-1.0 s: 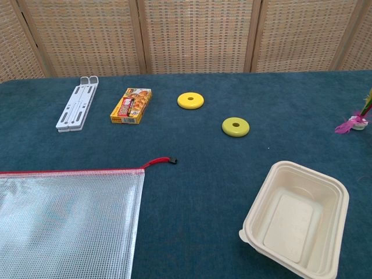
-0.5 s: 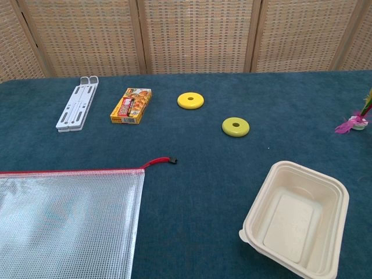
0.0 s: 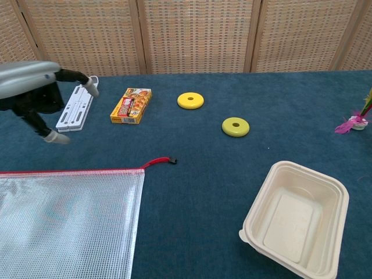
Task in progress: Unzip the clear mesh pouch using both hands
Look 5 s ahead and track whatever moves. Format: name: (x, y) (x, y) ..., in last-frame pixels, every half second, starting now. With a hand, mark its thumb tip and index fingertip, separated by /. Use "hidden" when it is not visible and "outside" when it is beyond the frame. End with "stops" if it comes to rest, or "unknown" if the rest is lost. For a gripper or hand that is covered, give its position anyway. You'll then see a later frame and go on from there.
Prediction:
clear mesh pouch with red zipper: (52, 228) (52, 228) (52, 228) (52, 228) (56, 225) (66, 219) (103, 189) (128, 173) (140, 170) (149, 166) (154, 163)
left robot hand: (69, 141)/(96, 95) (130, 152)/(145, 131) (158, 160)/(165, 151) (161, 161)/(165, 157) (161, 151)/(165, 149) (159, 127)/(163, 126) (172, 72)/(175, 70) (185, 46)/(189, 44) (199, 44)/(202, 42) (207, 40)/(210, 37) (209, 36)/(213, 33)
right robot hand: outside outside outside outside outside outside (349, 115)/(321, 58) (272, 101)/(254, 73) (213, 88)/(209, 78) (193, 91)/(198, 80) (186, 86)/(193, 80)

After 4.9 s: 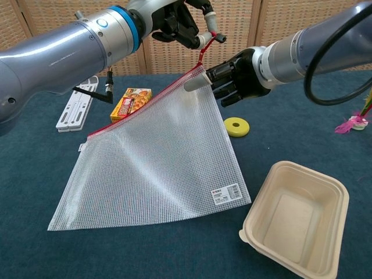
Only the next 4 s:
clear mesh pouch with red zipper: (154, 163) (155, 163) (158, 157) (176, 138) (186, 124) (192, 109) (201, 96) (203, 91) (179, 147)
left robot hand: (210, 36)/(213, 33) (206, 35)/(210, 32) (196, 38)/(199, 36) (167, 53)/(170, 49) (149, 61)/(152, 58) (128, 67)/(131, 64) (106, 73)/(109, 70) (87, 78)/(90, 75) (86, 89)/(89, 49)
right robot hand: (185, 87)/(193, 80) (190, 81)/(193, 79) (192, 72)/(195, 70) (199, 53)/(203, 51) (206, 40)/(210, 38) (216, 25)/(220, 23) (232, 13)/(236, 11) (240, 9)/(244, 7) (240, 39)/(253, 21)

